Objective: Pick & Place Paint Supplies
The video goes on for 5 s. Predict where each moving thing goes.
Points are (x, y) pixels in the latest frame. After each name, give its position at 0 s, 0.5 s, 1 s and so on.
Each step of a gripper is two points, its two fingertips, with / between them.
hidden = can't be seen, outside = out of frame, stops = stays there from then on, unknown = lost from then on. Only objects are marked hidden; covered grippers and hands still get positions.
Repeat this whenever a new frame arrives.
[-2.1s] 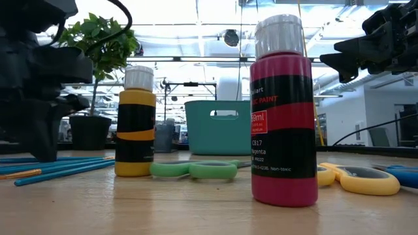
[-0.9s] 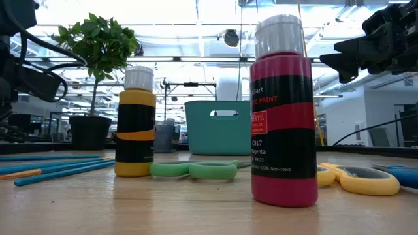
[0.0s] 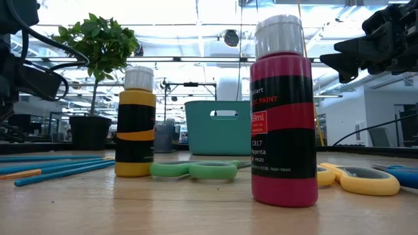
blue paintbrush: (41, 158) (53, 148) (75, 131) (104, 111) (138, 82) (173, 48) (193, 63) (205, 83) (212, 96) hidden hidden
robot's left gripper: outside outside (59, 136)/(59, 136) (104, 110)/(105, 110) (152, 77)/(153, 77) (174, 54)/(174, 53) (194, 76)/(194, 75) (210, 91)/(210, 90) (205, 94)/(212, 87) (200, 59)/(206, 48) (161, 62)/(163, 51)

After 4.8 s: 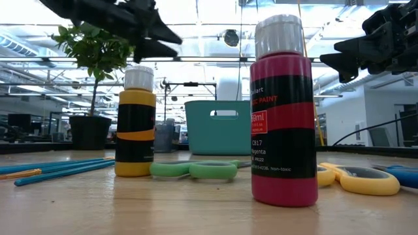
robot's left gripper: (176, 55)/(181, 43) (137, 84)/(137, 72) (133, 89)/(115, 78) (126, 126)/(95, 120) (140, 130)/(101, 129) (152, 80)/(122, 64) (154, 58)/(120, 35) (156, 66)/(123, 47) (163, 49)/(134, 20) outside outside

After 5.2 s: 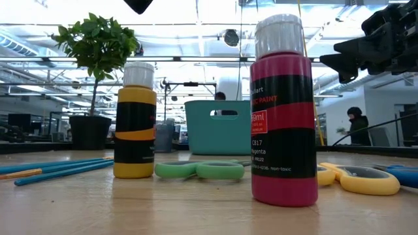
robot's left gripper: outside (215, 6)/outside outside outside outside outside outside outside (166, 31)/outside (165, 41)/(154, 10) (162, 50)/(152, 23)

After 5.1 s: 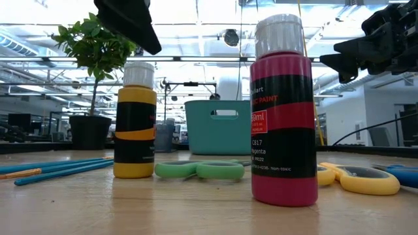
yellow paint bottle: (136, 121) (136, 121) (136, 121) (136, 121) (136, 121) (136, 121) (144, 108) (152, 95) (159, 60) (155, 68) (149, 78)
robot's left gripper: (162, 50)/(152, 23) (166, 52)/(156, 27) (165, 52)/(156, 26) (160, 65)/(151, 45) (157, 77)/(149, 60) (154, 87)/(143, 72) (151, 87)/(142, 76) (160, 75)/(160, 66) (162, 33)/(167, 22) (156, 53)/(161, 48) (150, 67)/(156, 65)

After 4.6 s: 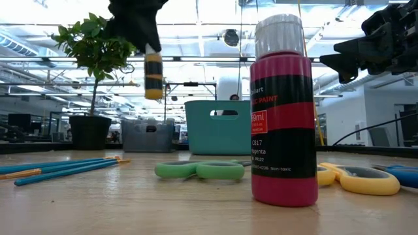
yellow paint bottle: (153, 72) (147, 80) (141, 88) (137, 110) (137, 125) (133, 129) stops
robot's left gripper: (153, 58)/(159, 53) (148, 69)/(154, 67) (140, 78)/(147, 77) (136, 99)/(143, 98) (135, 114)/(142, 113) (129, 119)/(139, 119) (129, 118)/(142, 117) (142, 106)/(155, 104) (175, 85)/(186, 78) (195, 38)/(203, 24) outside

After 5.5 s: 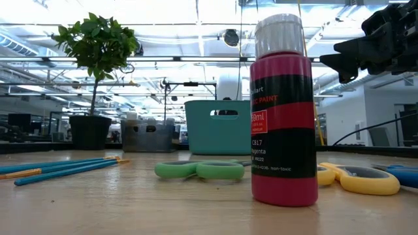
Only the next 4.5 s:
robot's left gripper: outside outside outside (299, 36)/outside (288, 66)/(284, 39) (310, 47)/(317, 8) (293, 63)/(292, 38) stops

